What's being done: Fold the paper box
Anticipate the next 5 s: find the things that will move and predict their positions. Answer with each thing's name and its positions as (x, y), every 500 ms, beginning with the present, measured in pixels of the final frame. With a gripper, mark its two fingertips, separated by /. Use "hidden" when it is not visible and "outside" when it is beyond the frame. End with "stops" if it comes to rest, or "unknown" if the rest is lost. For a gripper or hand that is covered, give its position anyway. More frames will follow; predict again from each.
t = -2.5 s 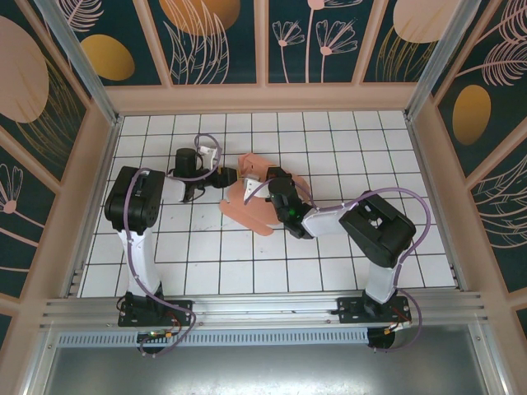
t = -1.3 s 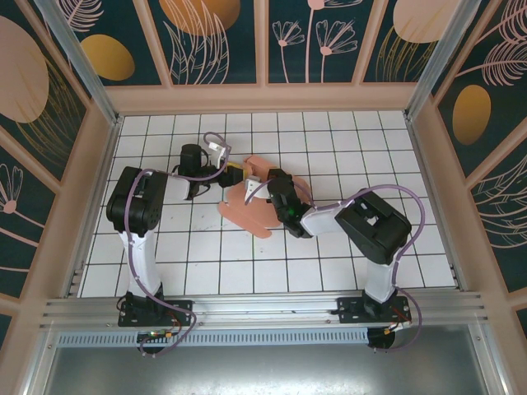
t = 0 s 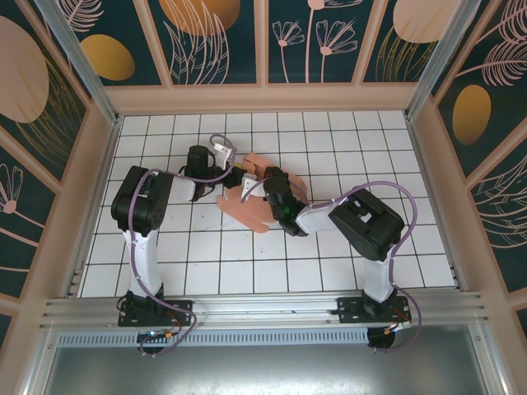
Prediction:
salmon pink paper box: (260, 193) (259, 193) (259, 192) (259, 191) (259, 191) (257, 194) (260, 202) (265, 209) stops
robot's left gripper: (243, 169)/(249, 172) (245, 170)/(247, 171) (246, 169)/(248, 170) (247, 169)/(247, 169) (247, 170)/(247, 170) (245, 171)/(245, 171) (250, 178)/(250, 178) (250, 188)/(250, 188) (250, 187)/(250, 187) stops
robot's right gripper: (270, 168)/(270, 168) (269, 168)/(269, 168) (269, 167)/(269, 167) (268, 166)/(269, 166) (261, 173)/(264, 164) (248, 166)/(263, 149) (281, 129)/(300, 127) (271, 155)/(284, 158) (253, 168)/(263, 168) (253, 170)/(262, 170) (252, 172)/(260, 172)

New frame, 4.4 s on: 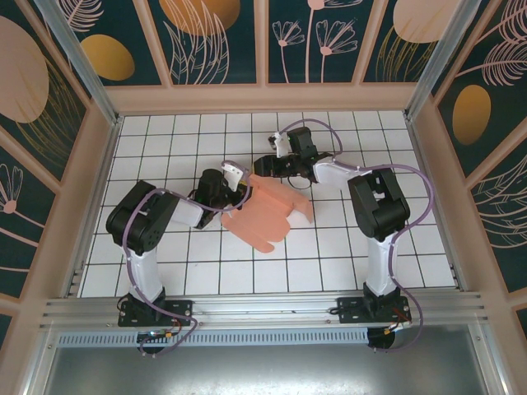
salmon pink paper box: (265, 211) (266, 211) (265, 211) (264, 211) (263, 211) (263, 211) (263, 211) (263, 209) (265, 204) (267, 188) (267, 176)
robot's left gripper: (250, 186)/(252, 187) (250, 186)/(254, 188) (253, 186)/(255, 188) (253, 186)/(257, 188) (256, 181)/(256, 182) (252, 180)/(259, 183) (251, 186)/(258, 188) (258, 183)/(258, 184) (257, 183)/(258, 183) (254, 174)/(254, 174) (253, 159)/(253, 159)
robot's right gripper: (253, 170)/(262, 170) (253, 171)/(261, 171) (252, 172)/(260, 173) (252, 173)/(260, 173) (252, 173)/(259, 174) (252, 173)/(260, 174) (253, 172)/(261, 174) (253, 172)/(261, 174) (262, 165)/(276, 168) (321, 146)/(336, 152) (304, 165)/(310, 171)

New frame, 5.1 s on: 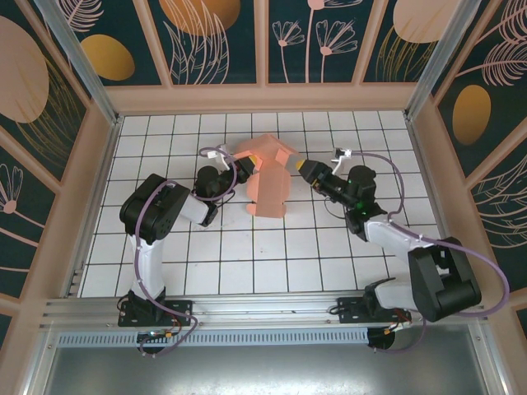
robot's right gripper: (298, 163)/(303, 169) (284, 156)/(286, 159) (296, 158)/(300, 162) (287, 157)/(288, 160) (283, 157)/(285, 159) (284, 161)/(284, 161) (284, 162)/(284, 162) (294, 155)/(302, 161) (257, 144)/(267, 146) (270, 119)/(281, 124) (268, 130)/(276, 133)

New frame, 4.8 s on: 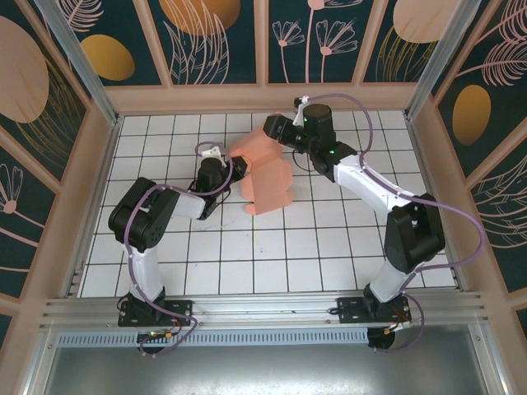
salmon pink paper box: (263, 165) (264, 167) (264, 167) (263, 169) (263, 170) (263, 170) (262, 170) (262, 170) (262, 171) (262, 175) (265, 177)
robot's right gripper: (266, 123)/(276, 127) (268, 138)/(274, 140) (266, 140)/(278, 143) (251, 129)/(265, 130) (250, 133)/(262, 133) (257, 140)/(263, 141) (257, 139)/(263, 140) (256, 139)/(260, 141) (256, 139)/(260, 140) (271, 132)/(283, 135) (305, 133)/(314, 136)

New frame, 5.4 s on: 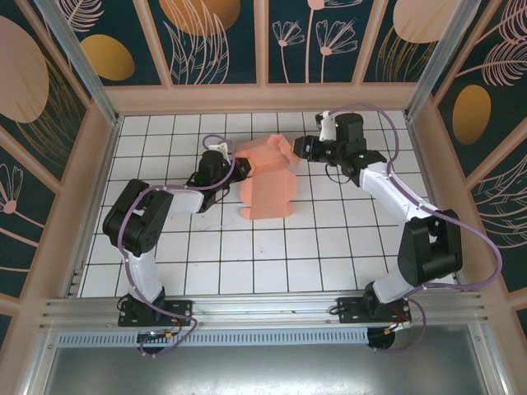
robot's right gripper: (293, 145)/(301, 146) (276, 154)/(284, 152) (280, 151)/(283, 150) (273, 156)/(280, 155) (275, 153)/(284, 150) (277, 152)/(285, 148) (279, 152)/(285, 149) (282, 153)/(286, 151) stops

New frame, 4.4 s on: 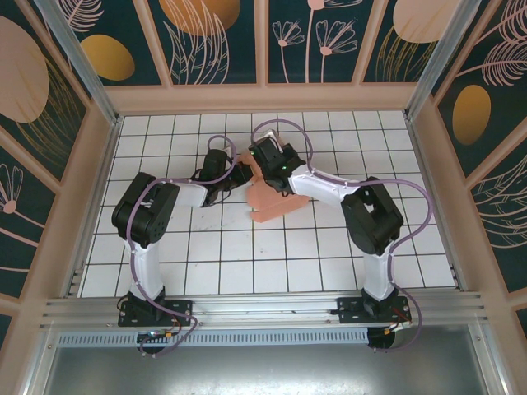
salmon pink paper box: (273, 179) (272, 180) (271, 180) (269, 178) (260, 180) (243, 195) (228, 211) (230, 208) (228, 208) (228, 208) (238, 192)
robot's left gripper: (251, 172)/(251, 171) (251, 172)/(251, 172) (252, 169)/(252, 169) (253, 167)/(253, 167) (245, 158)/(246, 158) (225, 170)/(226, 170) (219, 195)/(220, 195) (220, 190)/(229, 195) (207, 144)/(233, 152) (151, 158)/(180, 148) (150, 161)/(179, 151)
robot's right gripper: (287, 152)/(288, 152) (287, 153)/(288, 152) (274, 163)/(291, 153) (271, 151)/(294, 142) (295, 144)/(317, 142) (294, 157)/(314, 154) (288, 165)/(306, 162) (287, 162)/(305, 159) (269, 174)/(286, 167) (239, 182)/(257, 173) (248, 182)/(266, 176)

